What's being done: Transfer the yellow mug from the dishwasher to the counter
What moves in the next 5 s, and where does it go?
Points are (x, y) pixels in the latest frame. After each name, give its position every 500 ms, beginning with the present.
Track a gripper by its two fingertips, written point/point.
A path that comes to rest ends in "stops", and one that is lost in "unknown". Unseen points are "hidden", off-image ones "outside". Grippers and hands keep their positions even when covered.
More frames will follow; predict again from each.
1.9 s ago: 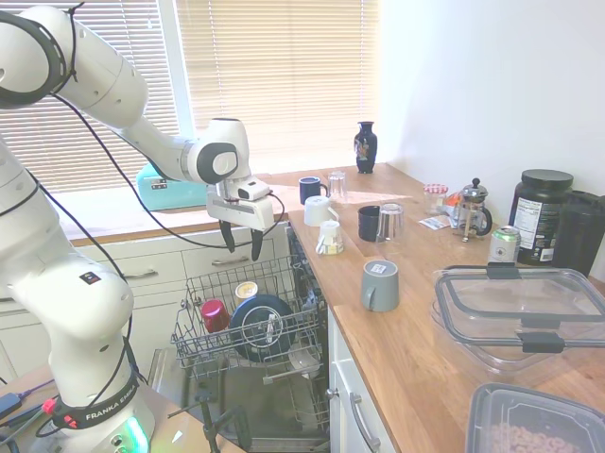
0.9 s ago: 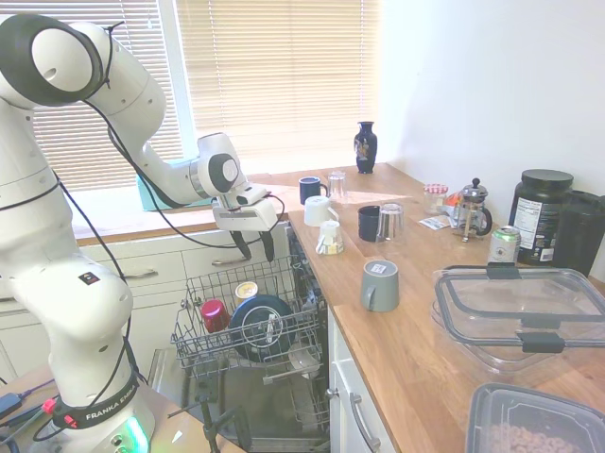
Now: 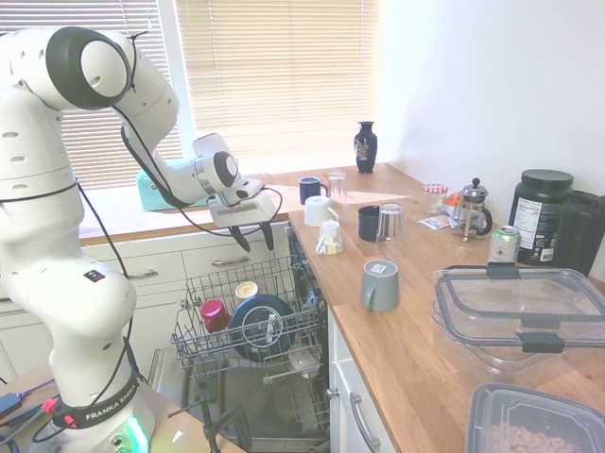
gripper: (272, 246)/(250, 249) (263, 256)/(240, 258) (249, 269)/(225, 273) (254, 278)/(231, 284) (253, 288)/(230, 294) (260, 299)/(237, 304) (263, 303)/(241, 309) (264, 306)/(242, 310) (264, 310)/(242, 315) stops

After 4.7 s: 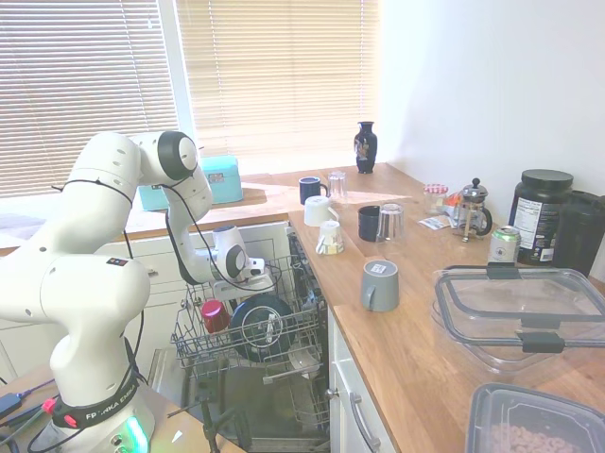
yellow mug: (248, 297) hidden hidden hidden (249, 296) (253, 282) (258, 260) (264, 236) (273, 222) (285, 224) (298, 227)
gripper: (264, 311)/(242, 316) (261, 315)/(246, 318) (260, 316)/(249, 318) (255, 316)/(252, 317) (256, 308)/(253, 308) (255, 291)/(252, 291) (257, 266)/(255, 267) (261, 240)/(258, 240) (276, 222)/(273, 222) (289, 222)/(286, 222) (298, 234)/(296, 234)

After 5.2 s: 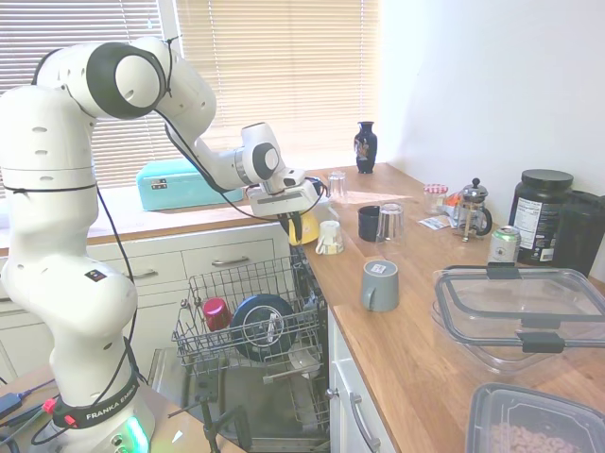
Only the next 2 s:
yellow mug: (302, 227) (310, 226) (320, 225) (326, 224) (330, 222)
gripper: (298, 237)/(295, 238) (304, 237)/(301, 238) (315, 234)/(313, 234) (319, 234)/(317, 234) (325, 222)/(316, 223)

